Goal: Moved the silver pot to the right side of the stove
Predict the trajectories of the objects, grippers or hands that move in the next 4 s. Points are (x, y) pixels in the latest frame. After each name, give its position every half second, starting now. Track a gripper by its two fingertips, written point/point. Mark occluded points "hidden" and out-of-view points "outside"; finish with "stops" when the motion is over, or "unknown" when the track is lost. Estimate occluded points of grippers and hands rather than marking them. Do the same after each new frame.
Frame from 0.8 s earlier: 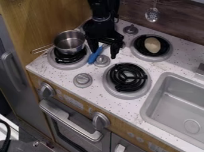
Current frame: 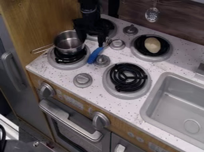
silver pot: (69, 43) (68, 43) (68, 43) (65, 45) (80, 51) (106, 65) (115, 70) (119, 72) (123, 74)
black robot gripper: (83, 42)/(100, 47) (80, 45)/(92, 49) (77, 47)/(84, 52) (76, 51)/(80, 54) (92, 56)/(96, 59) (120, 71)/(124, 73) (130, 77)/(134, 80) (134, 79)/(137, 82) (137, 82)/(141, 85)

